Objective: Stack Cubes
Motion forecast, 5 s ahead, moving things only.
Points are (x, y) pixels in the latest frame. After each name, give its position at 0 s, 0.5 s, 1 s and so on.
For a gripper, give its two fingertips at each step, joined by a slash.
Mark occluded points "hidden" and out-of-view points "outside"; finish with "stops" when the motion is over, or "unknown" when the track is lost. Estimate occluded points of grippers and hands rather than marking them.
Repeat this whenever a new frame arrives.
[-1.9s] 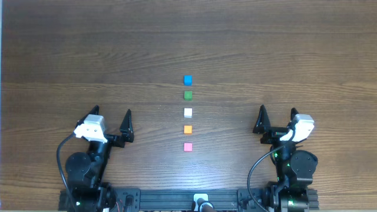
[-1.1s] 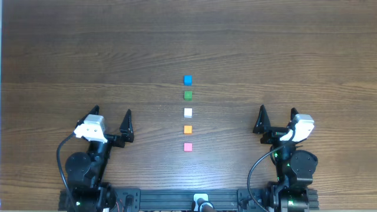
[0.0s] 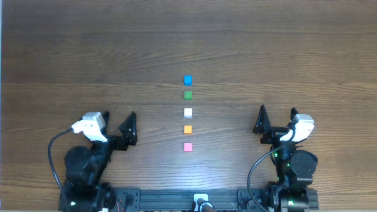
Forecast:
robot's left gripper: (111, 114)/(134, 114) (131, 110)/(154, 116) (170, 133)/(198, 135) (175, 149)/(203, 147) (175, 152)/(201, 148) (174, 153)/(199, 149) (175, 152)/(198, 148) (175, 150)/(198, 149) (175, 150)/(197, 150) (178, 150)/(195, 149) (180, 148)/(196, 148)

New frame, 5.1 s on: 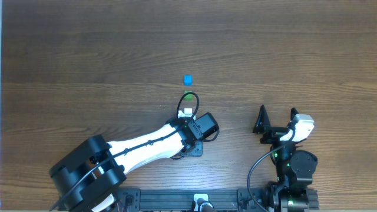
robot's left gripper: (181, 148)/(195, 148) (182, 149)/(194, 148) (186, 148)/(190, 148) (185, 143)/(191, 143) (189, 105)/(194, 104) (187, 110)/(192, 109) stops

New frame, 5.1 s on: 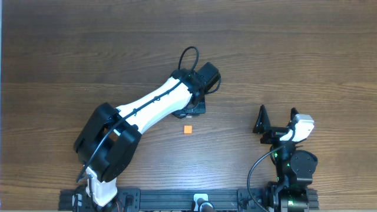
robot's left gripper: (186, 112)/(191, 112) (186, 112)/(191, 112) (186, 112)/(192, 111) (180, 112)/(199, 111) (183, 123)/(205, 121) (182, 133)/(203, 131) (181, 135)/(198, 133) (185, 134)/(193, 133) (186, 134)/(192, 133) (185, 133)/(191, 132) (183, 112)/(190, 111)

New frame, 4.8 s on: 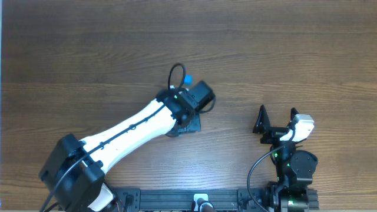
robot's left gripper: (182, 127)/(188, 126) (185, 102)/(192, 101) (185, 107)/(191, 106) (184, 108)/(190, 107) (186, 109)/(192, 109) (186, 110)/(192, 110) (186, 110)/(192, 110) (186, 111)/(192, 111) (184, 112)/(194, 111) (177, 113)/(202, 110) (180, 90)/(208, 86)

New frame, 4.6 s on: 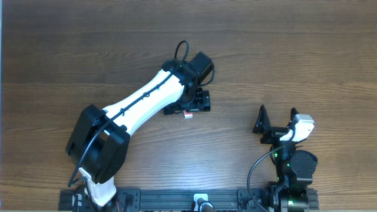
robot's left gripper: (177, 112)/(204, 110) (178, 77)/(208, 71) (118, 42)/(148, 33) (79, 92)/(107, 87) (88, 105)/(116, 105) (97, 110)/(125, 112) (97, 111)/(126, 113) (96, 107)/(125, 109) stops
robot's right gripper: (263, 106)/(292, 108) (263, 106)/(292, 108) (263, 106)/(292, 108) (263, 106)/(292, 108) (263, 106)/(292, 108) (263, 106)/(292, 108) (263, 106)/(292, 108) (263, 106)/(292, 108) (263, 106)/(292, 108) (253, 109)/(281, 107) (256, 101)/(289, 94)

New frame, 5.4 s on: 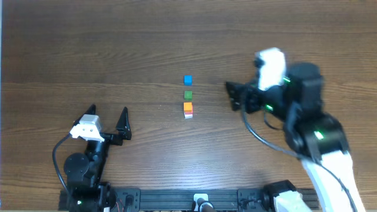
robot's right gripper: (224, 84)/(253, 73) (183, 83)/(210, 78) (172, 89)/(199, 84) (171, 94)/(198, 91) (177, 92)/(201, 90) (178, 91)/(200, 90) (180, 93)/(199, 92) (181, 94)/(198, 93) (182, 95)/(195, 95) (184, 96)/(193, 95) (186, 96)/(190, 96)

